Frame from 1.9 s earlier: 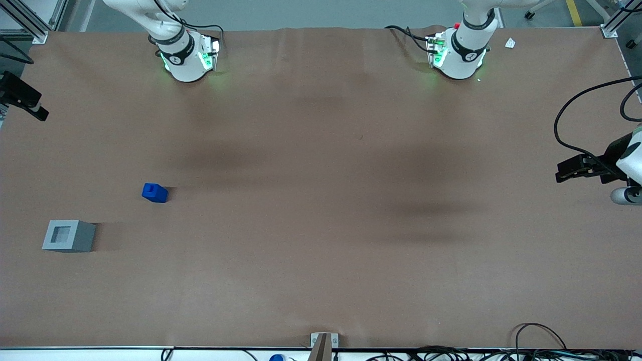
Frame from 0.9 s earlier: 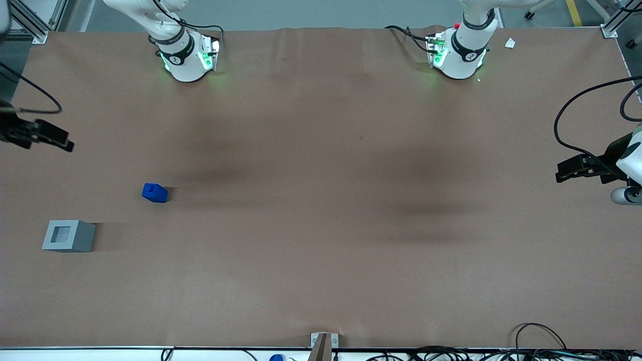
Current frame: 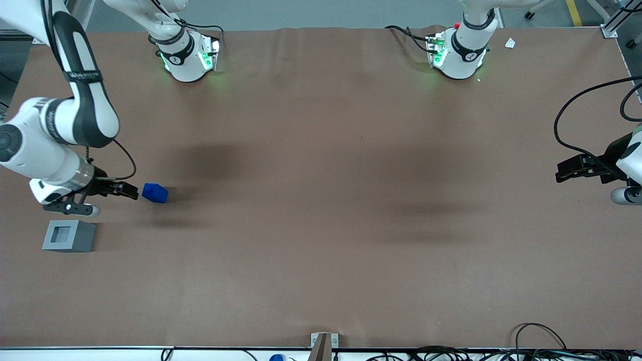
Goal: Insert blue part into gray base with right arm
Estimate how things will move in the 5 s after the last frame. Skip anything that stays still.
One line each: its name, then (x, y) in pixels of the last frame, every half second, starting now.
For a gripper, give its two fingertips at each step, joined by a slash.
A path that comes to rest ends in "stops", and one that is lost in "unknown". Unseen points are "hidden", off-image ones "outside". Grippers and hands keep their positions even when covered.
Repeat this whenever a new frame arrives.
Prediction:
blue part: (154, 193) (154, 193) (154, 193) (154, 193) (154, 193) (154, 193) (131, 197) (85, 205) (48, 218) (43, 228) (45, 232)
gripper: (108, 194)/(136, 197) (124, 190)/(150, 192) (131, 189)/(157, 191) (135, 188)/(160, 190) (140, 189)/(161, 191) (145, 190)/(160, 191) (139, 192)/(153, 193) (75, 200)/(90, 201) (39, 217)/(54, 218) (31, 229)/(47, 228) (34, 232)/(50, 231)

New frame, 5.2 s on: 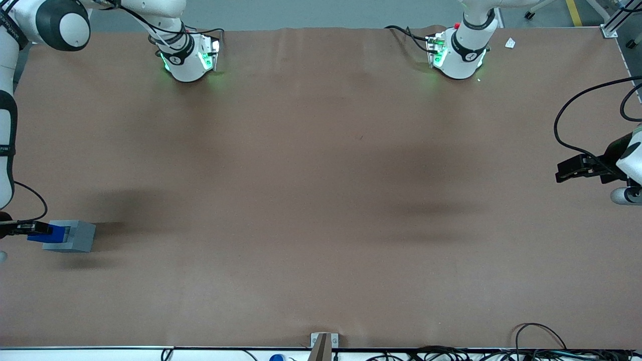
gripper: (35, 232)/(51, 231) (38, 231)/(53, 231) (39, 228)/(55, 229) (39, 230)/(55, 231) (42, 233)/(57, 233) (38, 234)/(59, 235) (31, 234)/(60, 234) outside/(29, 219) outside/(34, 178) (33, 153)/(74, 152) (21, 143)/(62, 144)

